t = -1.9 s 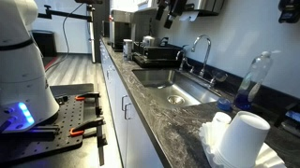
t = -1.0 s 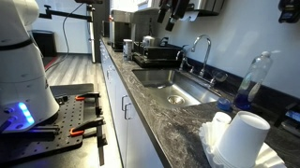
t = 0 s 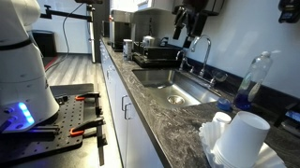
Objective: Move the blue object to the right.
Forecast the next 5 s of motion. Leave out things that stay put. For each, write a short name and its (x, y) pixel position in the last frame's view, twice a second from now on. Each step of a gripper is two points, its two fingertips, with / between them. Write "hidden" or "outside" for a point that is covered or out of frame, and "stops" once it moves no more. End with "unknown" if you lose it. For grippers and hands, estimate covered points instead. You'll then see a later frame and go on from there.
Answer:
gripper: (186, 48)/(176, 39) (193, 50)/(182, 42) (206, 58)/(194, 50) (210, 68)/(195, 59) (203, 66)/(185, 56) (207, 66)/(188, 57) (221, 82)/(201, 74) (233, 91)/(212, 84) (236, 97)/(215, 90) (232, 101)/(212, 93) (234, 101)/(214, 94)

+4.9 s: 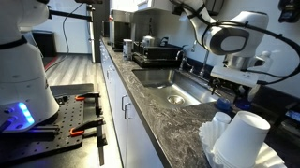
small round blue container: (224, 104) (224, 104) (224, 104) (229, 103) (234, 102) (239, 100) (241, 97) (240, 99) (236, 103) (231, 105) (228, 105)
gripper: (234, 101)/(213, 94) (234, 102)/(214, 96) (235, 105)/(216, 100) (234, 106)/(221, 103) (247, 104)/(232, 100) (249, 103)/(236, 98) (252, 100)/(242, 95) (252, 101)/(242, 96) (246, 109)/(241, 104) (234, 111)/(236, 107) (230, 111)/(234, 108)

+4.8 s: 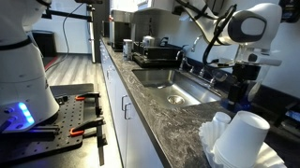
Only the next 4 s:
small round blue container: (228, 105) (229, 107) (229, 109) (229, 111) (229, 113) stops
gripper: (231, 110)/(235, 107) (229, 111)/(234, 108) (226, 111)/(235, 110) (218, 114)/(231, 117) (219, 114)/(234, 119) (222, 114)/(237, 119) (221, 111)/(241, 119) (222, 104)/(247, 111) (216, 89)/(237, 93)

